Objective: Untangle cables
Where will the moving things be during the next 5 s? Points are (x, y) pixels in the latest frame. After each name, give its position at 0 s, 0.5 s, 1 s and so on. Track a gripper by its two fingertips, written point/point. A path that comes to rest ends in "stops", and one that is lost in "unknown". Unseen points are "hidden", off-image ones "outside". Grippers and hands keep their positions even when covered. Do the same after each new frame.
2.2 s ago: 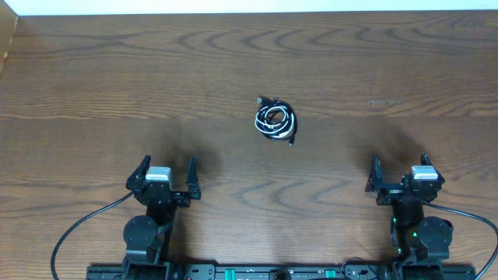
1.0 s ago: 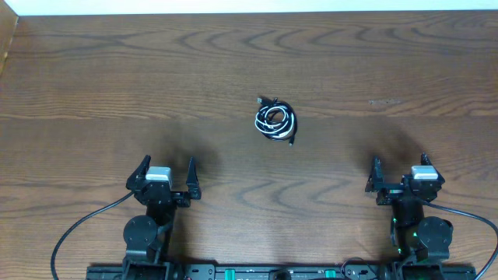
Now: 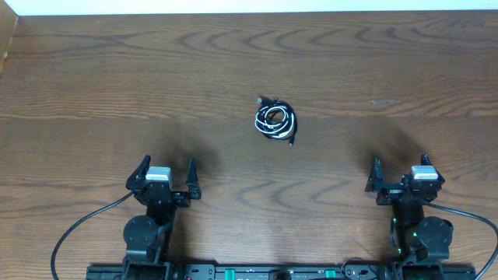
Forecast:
robot's left gripper: (152, 157)/(193, 160) (197, 154)/(227, 177) (186, 149)/(223, 182) (189, 83)/(228, 90) (208, 125)/(239, 115) (209, 144)/(239, 130) (199, 146)/(232, 134) (212, 135)/(246, 124) (207, 137)/(242, 123) stops
robot's right gripper: (375, 156)/(420, 155) (361, 157)/(398, 146) (368, 174)/(410, 143) (346, 117)/(382, 96) (298, 129)/(316, 127) (274, 99)/(308, 101) (274, 102)/(300, 115) (278, 115)/(297, 124) (274, 118)/(291, 124) (276, 119)/(291, 123) (278, 119)/(291, 123)

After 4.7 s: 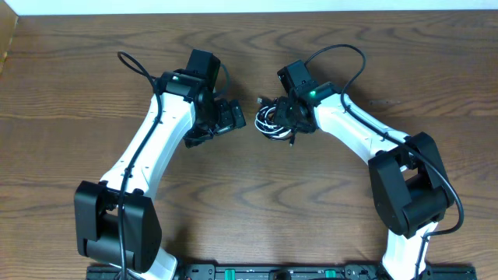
black cable: (277, 119) (277, 120) (270, 121) (270, 117) (270, 125) (263, 132) (264, 122) (267, 121) (267, 122) (266, 120) (269, 107)
black cable: (279, 121) (279, 122) (275, 124) (273, 120) (274, 126) (273, 131) (278, 122) (282, 122) (282, 123) (281, 121) (278, 116)
white cable: (275, 122) (275, 123) (269, 126) (271, 117) (270, 128) (270, 139) (271, 132) (272, 130) (272, 129) (272, 127) (271, 124)
robot's left gripper: (205, 139)/(240, 125) (205, 139)/(240, 126) (205, 139)/(240, 126) (231, 136)/(263, 119) (245, 131)/(261, 121) (227, 136)/(241, 129) (258, 131)/(276, 126) (277, 118)/(292, 119) (282, 108)/(288, 109) (284, 84)/(285, 84) (318, 54)/(319, 54)
robot's right gripper: (278, 119)/(292, 123) (278, 119)/(291, 124) (280, 123)/(280, 123) (268, 104)/(268, 104) (257, 100)/(257, 100) (275, 91)/(275, 91) (273, 70)/(273, 70) (280, 70)/(280, 70) (276, 73)/(276, 73) (302, 81)/(312, 91) (288, 93)/(310, 104)

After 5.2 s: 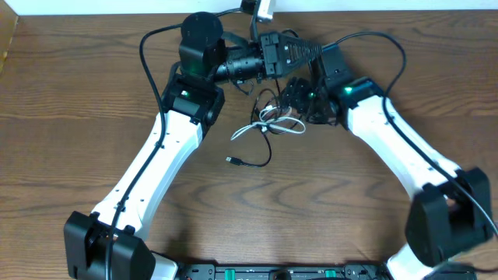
black cable: (270, 101) (272, 91) (256, 80) (231, 77) (206, 74) (191, 72) (191, 72) (196, 70) (195, 63) (189, 72) (196, 79)
black cable: (276, 114) (279, 113) (279, 110) (272, 109) (264, 107) (260, 107) (260, 107) (282, 112) (304, 111) (312, 107) (314, 104)
white cable: (270, 123) (276, 122) (276, 122) (270, 125) (265, 127) (261, 129) (261, 129) (279, 128) (302, 124) (308, 121) (308, 121)
robot's left gripper: (319, 47)/(320, 47) (286, 25)/(287, 24) (190, 3)/(189, 2) outside outside outside outside outside (61, 1)/outside (65, 12)/(63, 11) (73, 6)/(72, 4)
robot's right gripper: (280, 97)/(301, 108) (279, 121)/(292, 128) (294, 113)/(300, 116) (310, 116)/(333, 124) (307, 111)/(342, 123) (271, 96)/(302, 100) (233, 120)/(261, 116) (281, 118)/(281, 118) (324, 113)/(324, 113) (311, 103)/(327, 106) (298, 89)/(324, 89)

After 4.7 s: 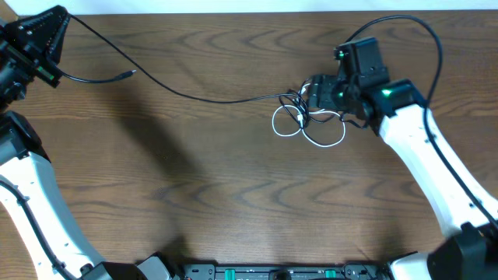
black cable: (187, 81) (202, 78) (211, 76) (213, 76) (215, 70) (218, 55) (220, 41) (217, 43) (209, 87) (206, 107) (204, 124)
black cable: (313, 105) (315, 103) (315, 101) (315, 101) (317, 100) (299, 98) (280, 94) (278, 92) (276, 107) stops
white cable: (308, 121) (308, 121) (308, 121) (308, 121) (308, 121) (296, 123) (283, 124) (273, 117) (287, 126) stops
robot's left gripper: (64, 12)/(63, 10) (95, 3)/(94, 2) (122, 6)/(121, 4) (124, 7)/(123, 6) (124, 7)/(123, 6) (124, 7)/(123, 6) (136, 25)/(123, 3) (141, 30)/(132, 14) (158, 40)/(151, 11) (166, 97)/(187, 72) (145, 120)/(176, 95)
robot's right gripper: (310, 90)/(339, 94) (269, 87)/(294, 84) (238, 101)/(269, 89) (255, 112)/(274, 86) (271, 93)/(271, 93) (284, 40)/(284, 40) (295, 19)/(295, 19) (303, 19)/(303, 19) (308, 32)/(308, 32) (306, 62)/(313, 63) (276, 85)/(302, 86)

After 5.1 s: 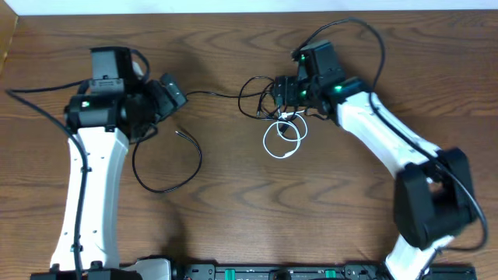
black cable: (204, 128) (204, 128) (204, 128) (204, 128) (203, 129) (202, 130) (202, 132) (211, 124) (219, 103) (205, 84) (180, 88)
black cable: (276, 107) (276, 107) (276, 107) (276, 107) (276, 107) (276, 107) (277, 107) (276, 103) (277, 100) (281, 102) (286, 106)
white cable: (287, 126) (287, 126) (287, 126) (287, 126) (287, 126) (287, 126) (287, 127) (283, 127) (275, 127) (270, 126) (273, 123)
robot's left gripper: (152, 119)/(184, 95) (171, 89)/(204, 74) (180, 86)/(213, 88) (190, 84)/(219, 94) (198, 94)/(214, 99) (192, 90)/(221, 101) (199, 100)/(216, 107) (204, 87)/(205, 88) (194, 18)/(195, 19) outside outside
robot's right gripper: (270, 91)/(295, 92) (251, 106)/(271, 105) (249, 112)/(269, 111) (250, 112)/(269, 111) (251, 112)/(268, 111) (251, 112)/(268, 111) (256, 110)/(268, 110) (271, 110)/(271, 110) (309, 104)/(309, 104) (319, 112)/(319, 112) (336, 116)/(336, 116)

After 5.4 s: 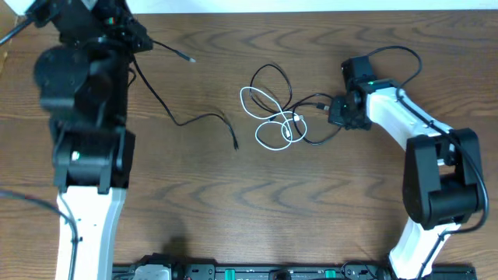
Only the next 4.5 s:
black cable: (170, 88) (170, 106) (170, 124) (158, 131) (147, 132) (143, 133) (140, 133) (139, 133) (140, 129) (93, 119)
black cable: (294, 107) (303, 109) (311, 110) stops
robot's left gripper: outside (97, 14)/(99, 13) (112, 55)/(117, 53) (89, 93)/(124, 73) (60, 142)/(89, 114) (60, 174)/(82, 149) (74, 171)/(85, 158) (79, 166)/(85, 158) (86, 161)/(86, 160) (9, 73)/(10, 72)
robot's right gripper: (344, 120)/(344, 120) (351, 86)/(387, 99) (314, 98)/(349, 107) (296, 107)/(331, 111) (284, 115)/(319, 116) (288, 113)/(324, 114) stops

